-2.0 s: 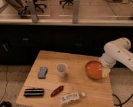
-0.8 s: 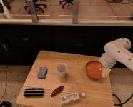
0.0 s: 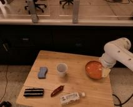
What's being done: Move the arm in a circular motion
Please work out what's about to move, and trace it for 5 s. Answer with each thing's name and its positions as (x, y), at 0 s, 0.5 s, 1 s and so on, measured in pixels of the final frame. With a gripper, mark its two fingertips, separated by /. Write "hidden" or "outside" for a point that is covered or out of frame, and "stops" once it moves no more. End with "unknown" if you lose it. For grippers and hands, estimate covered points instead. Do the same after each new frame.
robot's right gripper: (103, 77)/(99, 62) (103, 77)/(99, 62) (98, 75)/(94, 61) (93, 73)/(89, 59) (90, 71)/(86, 57) (89, 70)/(85, 57) (89, 70)/(85, 57) (89, 70)/(84, 58) (88, 70)/(82, 58) stops

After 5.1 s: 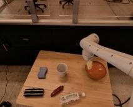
robot's right gripper: (88, 70)/(82, 58) (88, 70)/(82, 58) (89, 69)/(82, 58) (89, 68)/(82, 58) (90, 68)/(83, 58) (91, 69)/(83, 58) (92, 69)/(84, 59) (93, 70)/(86, 59) (94, 70)/(87, 59) (95, 71)/(87, 60) (95, 71)/(87, 60)

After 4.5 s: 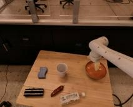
robot's right gripper: (95, 71)/(87, 60) (95, 71)/(87, 60) (94, 71)/(86, 60) (94, 71)/(85, 60) (92, 70)/(84, 60) (93, 70)/(85, 59) (94, 70)/(85, 60) (95, 70)/(86, 60) (95, 71)/(87, 60) (95, 71)/(86, 61) (94, 71)/(85, 61)

